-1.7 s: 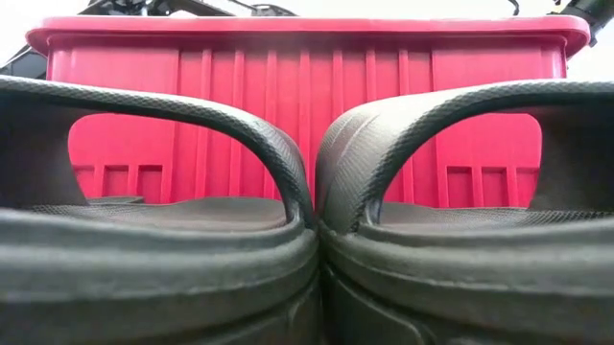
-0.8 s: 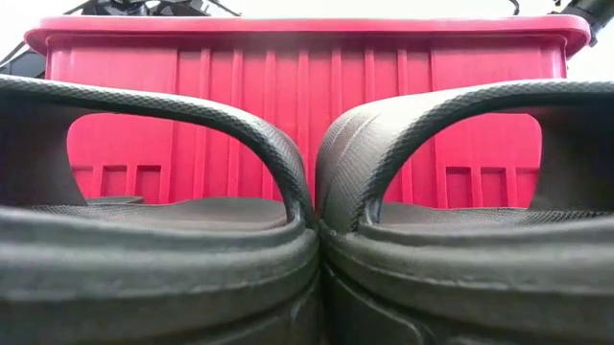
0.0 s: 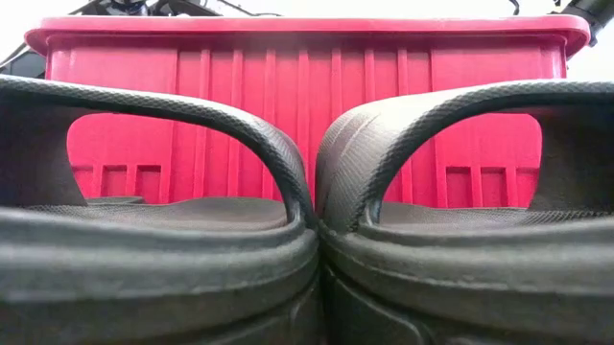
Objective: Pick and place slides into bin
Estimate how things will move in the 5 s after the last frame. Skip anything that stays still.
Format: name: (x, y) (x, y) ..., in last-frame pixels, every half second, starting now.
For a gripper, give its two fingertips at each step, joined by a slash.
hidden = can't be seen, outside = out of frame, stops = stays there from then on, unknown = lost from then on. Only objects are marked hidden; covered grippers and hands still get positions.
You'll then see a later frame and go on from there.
robot's left gripper: (316, 157)/(308, 144) (279, 145)/(276, 132) (248, 148)/(244, 132) (238, 155)/(229, 142) (220, 173)/(212, 157) (209, 166)/(208, 165) (230, 148)/(230, 148) (230, 159)/(230, 159) (241, 176)/(236, 166) (239, 147)/(227, 130) outside

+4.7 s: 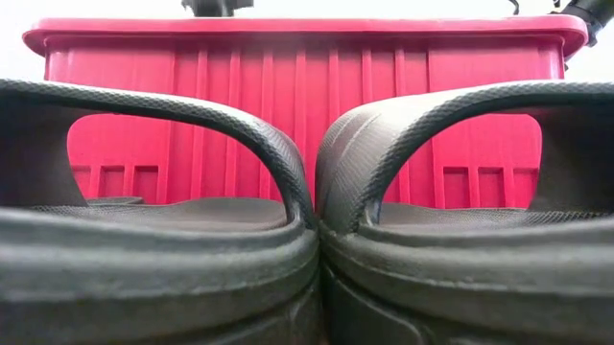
red plastic bin: (304, 127) (299, 128) (293, 128) (294, 128) (318, 128) (332, 128) stops
robot's left gripper: (251, 71)/(240, 55) outside (173, 15)/(173, 15) (123, 69)/(123, 69) (148, 82)/(148, 82) (140, 80)/(140, 80) outside outside outside outside outside
robot's right gripper: (482, 103)/(484, 105) (476, 98)/(477, 99) (462, 51)/(464, 53) (466, 45)/(468, 47) (466, 51)/(468, 53) (465, 45)/(467, 46) outside outside outside outside outside

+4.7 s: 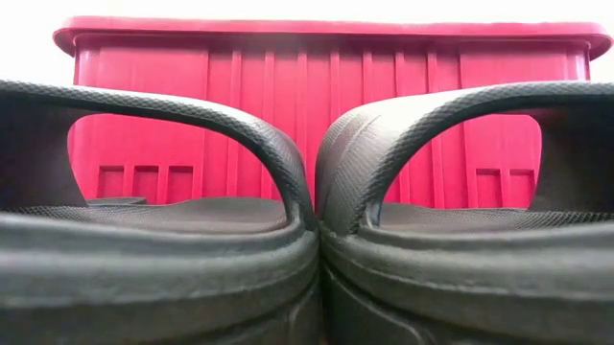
robot's right gripper: outside outside outside/(609, 92) outside outside outside outside outside (437, 64)/(437, 65) (457, 107)/(456, 107) (459, 107)/(459, 107)

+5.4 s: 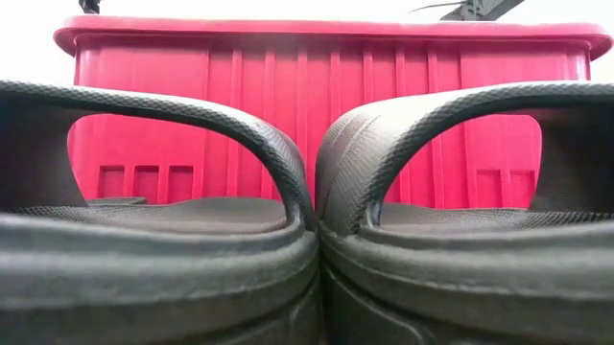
robot's right gripper: (476, 126)/(476, 127) (477, 150)/(474, 155) (463, 139)/(455, 149) outside/(409, 17) outside outside outside outside outside outside (528, 46)/(464, 137)

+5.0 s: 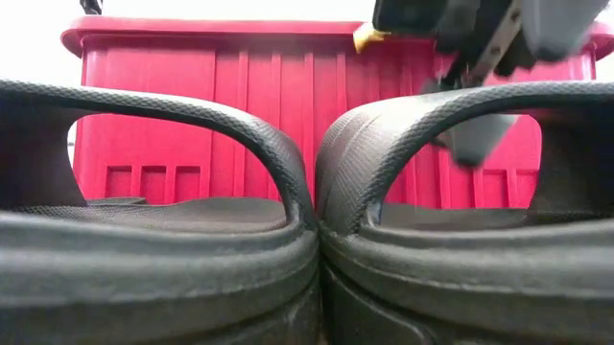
black slide sandal: (468, 230) (467, 198) (448, 58) (399, 3) hidden hidden hidden hidden hidden hidden hidden
robot's right gripper: (528, 46)/(464, 137) (551, 100)/(489, 176) outside outside outside outside (402, 18)/(402, 19) (396, 70)/(395, 70) (390, 92)/(389, 92) (395, 103)/(395, 104) (405, 113)/(405, 114)

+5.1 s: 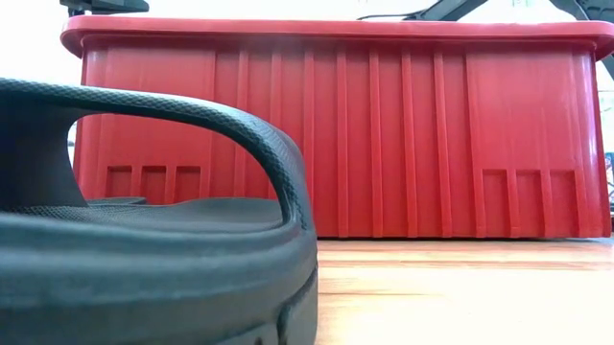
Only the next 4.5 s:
robot's right gripper: (405, 116)/(405, 117) (397, 123)/(397, 124) (413, 134)/(412, 134) (418, 134)/(418, 134) (420, 143)/(420, 144) (427, 151)/(426, 153) (433, 139)/(422, 153) (425, 126)/(415, 141) (403, 124)/(400, 140) (394, 130)/(392, 143)

